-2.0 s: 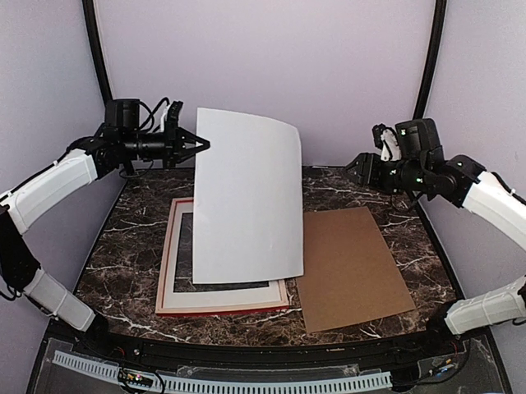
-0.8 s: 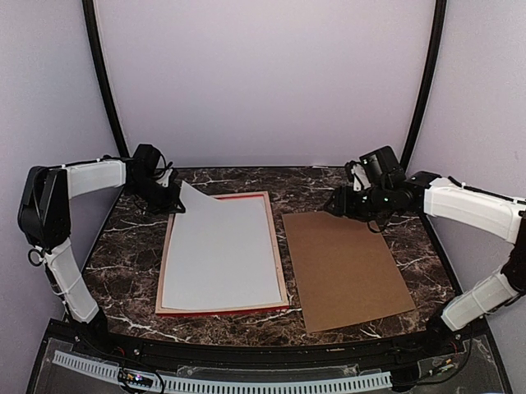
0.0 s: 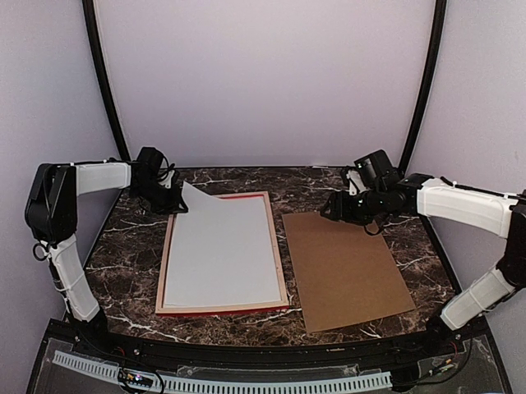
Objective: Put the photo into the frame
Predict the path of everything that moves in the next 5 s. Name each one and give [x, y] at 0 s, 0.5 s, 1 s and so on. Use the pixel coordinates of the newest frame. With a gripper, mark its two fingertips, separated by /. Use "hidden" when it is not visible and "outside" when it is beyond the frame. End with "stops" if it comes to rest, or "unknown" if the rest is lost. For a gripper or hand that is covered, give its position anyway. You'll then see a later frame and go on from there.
robot's left gripper: [184, 211]/[187, 210] [175, 212]/[186, 209] [162, 200]/[178, 199] [200, 185]/[228, 184] [275, 233]/[301, 235] [293, 253]/[319, 257] [291, 259]/[318, 265] [288, 258]/[316, 265] [285, 259]/[314, 266] [287, 259]/[315, 265] [284, 257]/[312, 262]
robot's right gripper: [322, 213]/[340, 216] [321, 215]/[340, 219] [335, 220]/[360, 222] [363, 226]/[391, 229] [378, 243]/[402, 251] [374, 240]/[396, 249] [372, 239]/[392, 248] [372, 239]/[391, 248] [371, 240]/[389, 249] [373, 243]/[387, 251] [378, 226]/[387, 233]

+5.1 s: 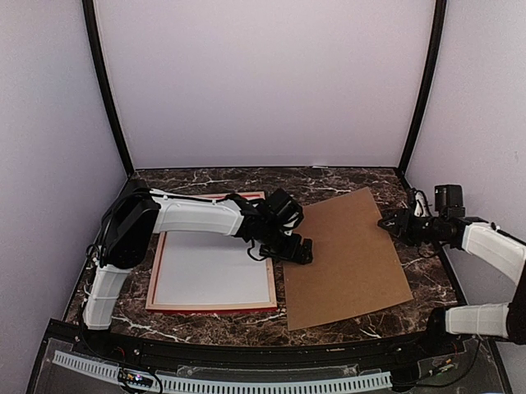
brown backing board: [340, 256] [346, 251] [343, 247] [328, 243] [307, 241] [285, 238] [264, 239] [255, 248] [253, 258] [250, 255] [231, 236]
robot's left gripper: [284, 257]/[312, 262] [292, 259]/[320, 264] [297, 254]/[324, 258] [297, 233]/[323, 232] [280, 186]/[304, 178] [273, 181]/[296, 170] [255, 184]/[276, 178] [237, 194]/[250, 191] [240, 207]/[240, 207] [233, 208]/[234, 207] [206, 188]/[206, 188]
robot's right gripper: [378, 223]/[387, 231] [372, 222]/[379, 232] [360, 205]/[368, 216] [342, 197]/[352, 208] [307, 192]/[318, 203] [276, 194]/[288, 203] [252, 205]/[265, 213] [244, 205]/[256, 212] [259, 210]/[273, 217] [299, 203]/[313, 212] [312, 201]/[327, 209]

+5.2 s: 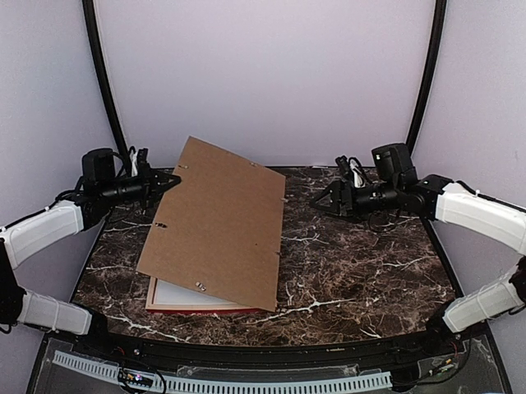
white photo sheet: [214, 250] [214, 250] [214, 250] [214, 250] [214, 250] [217, 251] [221, 252] [223, 252] stops
red-edged wooden picture frame: [214, 250] [214, 250] [214, 250] [214, 250] [214, 250] [217, 251] [221, 253] [223, 253] stops
brown backing board: [218, 223] [196, 231] [200, 235] [203, 235] [205, 236] [211, 238] [216, 241] [221, 245] [224, 246] [223, 243] [220, 238]
robot's left gripper: [180, 181]/[180, 180] [156, 194]/[156, 194] [161, 201]/[161, 200] [163, 204]/[163, 203] [165, 206]/[165, 206] [171, 208]/[171, 207] [178, 215]/[178, 215] [178, 223]/[179, 220] [181, 225]/[182, 224] [181, 220]/[181, 219] [178, 210]/[178, 210]
robot's right gripper: [311, 204]/[326, 212] [303, 217]/[319, 225] [299, 220]/[315, 228] [298, 221]/[313, 228] [297, 222]/[313, 230] [296, 223]/[312, 231] [296, 225]/[311, 232] [295, 231]/[311, 238] [293, 238]/[309, 245] stops

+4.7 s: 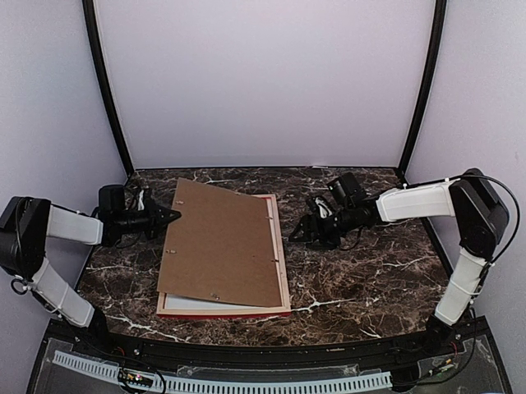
brown backing board: [221, 241] [220, 235] [222, 236] [223, 240] [224, 242] [224, 243] [224, 243] [225, 245] [226, 248] stops
robot's left gripper: [180, 216]/[180, 215] [178, 206]/[178, 205] [179, 203]/[179, 203] [183, 215]/[183, 214] [183, 217]/[183, 216] [184, 219]/[184, 218] [184, 219]/[184, 218] [184, 225]/[184, 222] [185, 230]/[186, 226] [185, 233]/[188, 227] [186, 236]/[188, 230]
robot's right gripper: [290, 240]/[307, 246] [290, 240]/[307, 246] [290, 241]/[307, 247] [291, 242]/[308, 248] [290, 244]/[308, 249] [267, 243]/[285, 246] [261, 254]/[278, 256] [261, 255]/[278, 257] [261, 256]/[279, 258] [262, 257]/[280, 260] [256, 230]/[275, 231]

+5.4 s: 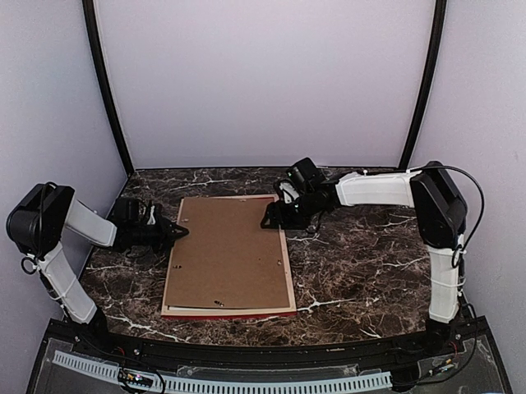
robot's right gripper: [263, 226]/[282, 227] [262, 214]/[281, 214] [264, 215]/[282, 213] [263, 213]/[280, 211] [264, 215]/[281, 213] [265, 216]/[282, 215] [265, 217]/[280, 217] [264, 221]/[279, 221] [260, 208]/[277, 207] [261, 214]/[278, 213] [263, 215]/[280, 215]

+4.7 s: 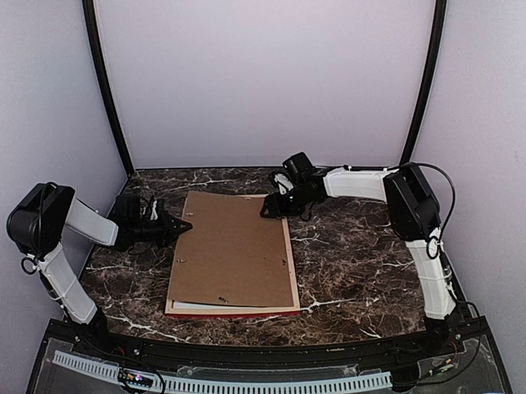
white photo sheet: [233, 252] [234, 253] [235, 254] [236, 255] [238, 255] [240, 254] stops
red-edged wooden picture frame: [233, 253] [234, 254] [235, 255] [236, 256] [238, 256] [240, 255] stops
brown backing board: [231, 248] [232, 249] [234, 251] [235, 253] [236, 254] [238, 253] [240, 252] [242, 251] stops
robot's left gripper: [190, 228]/[191, 227] [191, 228]/[191, 227] [190, 229]/[191, 228] [192, 234]/[192, 233] [193, 233]/[193, 232] [196, 234]/[196, 233] [198, 233]/[198, 232] [199, 232]/[200, 231] [200, 230]/[200, 229] stops
robot's right gripper: [262, 216]/[279, 214] [264, 215]/[281, 215] [265, 214]/[283, 218] [268, 215]/[285, 220] [267, 220]/[285, 227] [271, 207]/[289, 213] [283, 221]/[302, 226] [284, 232]/[302, 236] [288, 234]/[300, 236] [291, 234]/[300, 236] [292, 234]/[300, 235]

